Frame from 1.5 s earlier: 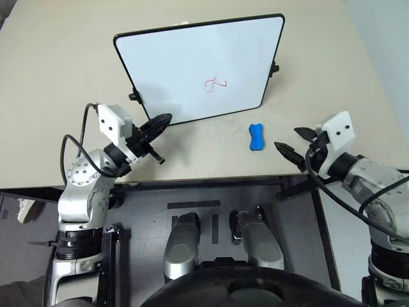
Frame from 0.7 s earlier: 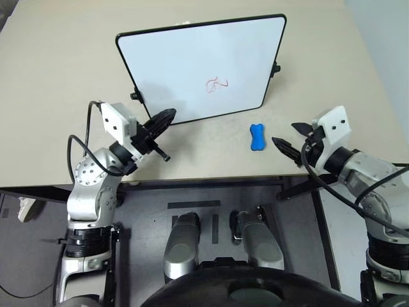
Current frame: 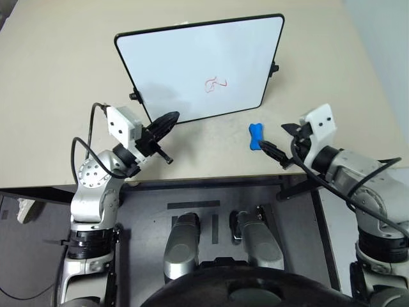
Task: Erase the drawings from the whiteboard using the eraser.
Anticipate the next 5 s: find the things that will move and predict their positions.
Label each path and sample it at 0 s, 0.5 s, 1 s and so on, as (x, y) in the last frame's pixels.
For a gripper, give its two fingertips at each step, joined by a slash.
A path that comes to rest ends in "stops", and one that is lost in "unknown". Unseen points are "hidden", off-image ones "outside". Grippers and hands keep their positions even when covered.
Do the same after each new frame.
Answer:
blue bone-shaped eraser: (256, 137) (259, 131) (262, 125) (272, 102) (234, 90) (209, 83) (212, 85) (214, 88) (215, 84) (207, 72) (206, 79)
right gripper: (259, 142)/(281, 126) (259, 135)/(276, 123) (260, 128)/(271, 121) (267, 103)/(275, 99) (233, 93)/(239, 88) (211, 87)/(216, 82) (213, 90)/(218, 85) (215, 92)/(220, 88) (216, 89)/(220, 84) (209, 76)/(214, 72) (208, 83)/(213, 79)

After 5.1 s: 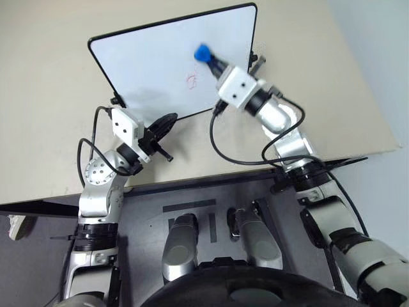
blue bone-shaped eraser: (204, 55) (199, 54) (194, 54) (189, 85) (190, 78) (187, 89) (186, 65) (186, 78) (186, 88) (206, 99) (237, 110)
right gripper: (206, 61)/(211, 56) (201, 60)/(206, 55) (197, 59)/(202, 54) (191, 90)/(196, 85) (192, 83)/(197, 78) (190, 93)/(194, 88) (189, 70)/(194, 65) (188, 83)/(193, 77) (189, 92)/(194, 87) (205, 106)/(212, 98) (230, 122)/(240, 107)

